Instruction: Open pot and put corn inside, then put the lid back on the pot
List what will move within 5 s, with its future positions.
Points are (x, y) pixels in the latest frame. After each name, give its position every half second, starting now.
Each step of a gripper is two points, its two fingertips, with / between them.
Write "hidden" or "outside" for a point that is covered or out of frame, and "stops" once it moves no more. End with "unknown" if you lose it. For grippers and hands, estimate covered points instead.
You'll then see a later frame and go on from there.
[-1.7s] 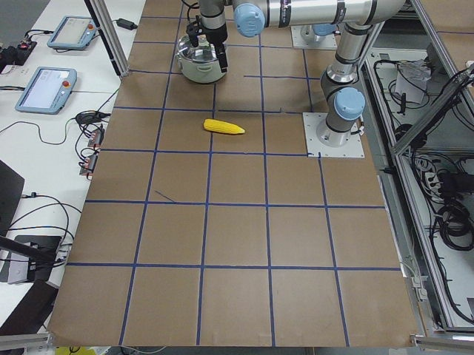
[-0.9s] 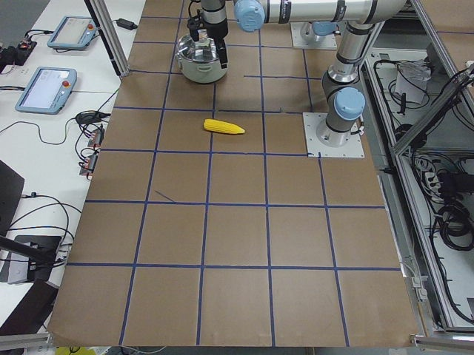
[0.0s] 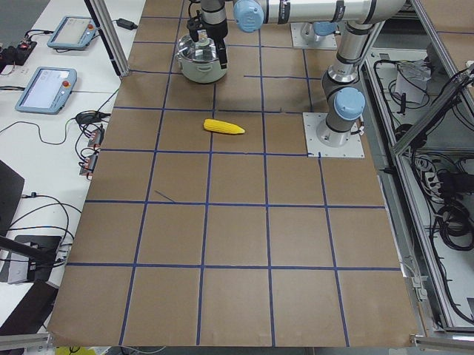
robot's left gripper: (224, 69)/(220, 53) (223, 69)/(219, 54) (222, 69)/(218, 54) (223, 69)/(219, 54) (221, 84)/(219, 68) (212, 106)/(213, 91) (209, 123)/(215, 109) (210, 132)/(215, 118) stops
robot's right gripper: outside (208, 13)/(206, 4) (201, 29)/(199, 18) (201, 39)/(199, 28) (198, 41)/(197, 30) (199, 42)/(197, 32) (200, 42)/(198, 32) (200, 42)/(198, 34) (200, 42)/(199, 36) (200, 42)/(198, 36) (201, 43)/(199, 32)

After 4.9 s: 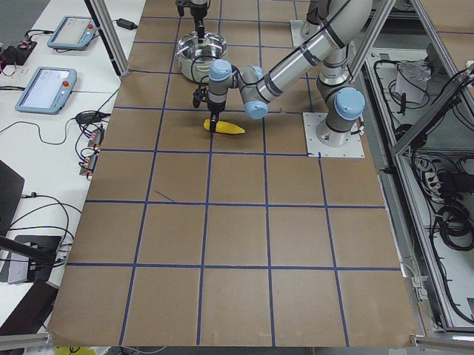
yellow corn cob: (224, 127) (223, 127) (222, 127) (221, 126) (221, 124) (222, 102) (215, 72) (207, 44) (199, 42) (200, 46) (200, 51)
glass pot lid: (201, 46) (201, 45) (201, 45) (197, 34) (191, 20) (189, 0) hidden hidden hidden hidden hidden
robot's left gripper: (213, 131)/(216, 117) (213, 130)/(215, 119) (213, 126)/(213, 122) (212, 125)/(213, 123) (212, 122)/(212, 120) (212, 99)/(212, 97) (209, 60)/(209, 58) (201, 45)/(200, 43) (190, 42)/(189, 40) (195, 50)/(190, 38) (192, 59)/(188, 42)
robot's right gripper: (201, 43)/(199, 32) (204, 44)/(201, 33) (204, 43)/(202, 37) (200, 38)/(198, 31) (192, 16)/(190, 10) outside outside stops

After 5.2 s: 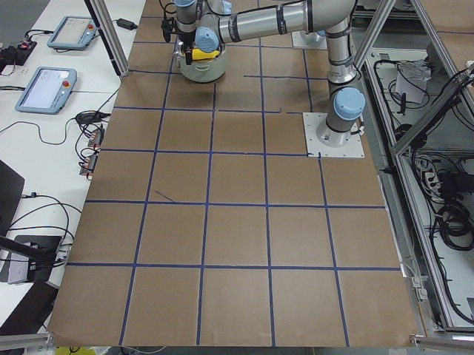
robot's left gripper: (189, 64)/(188, 48) (195, 74)/(196, 57) (212, 76)/(212, 60) (220, 72)/(216, 56) (220, 71)/(217, 55) (222, 71)/(218, 55) (224, 70)/(220, 54) (228, 74)/(224, 58) (229, 80)/(224, 64) stops
robot's right gripper: outside (197, 6)/outside (199, 23)/(199, 16) (198, 31)/(199, 24) (199, 37)/(199, 31) (200, 41)/(200, 34) stops

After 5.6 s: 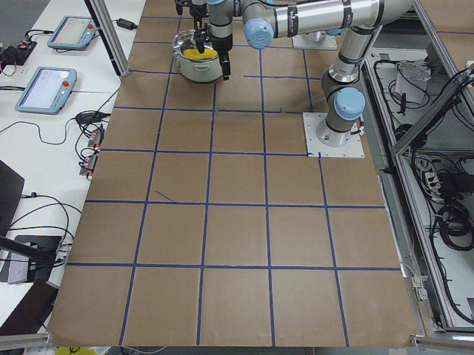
robot's right gripper: (199, 42)/(199, 34) (199, 41)/(199, 33) (200, 41)/(200, 34) (201, 41)/(200, 34) (203, 41)/(202, 34) (204, 41)/(203, 34) (202, 40)/(202, 33) (190, 31)/(191, 23) (186, 19)/(185, 10) (191, 4)/outside outside

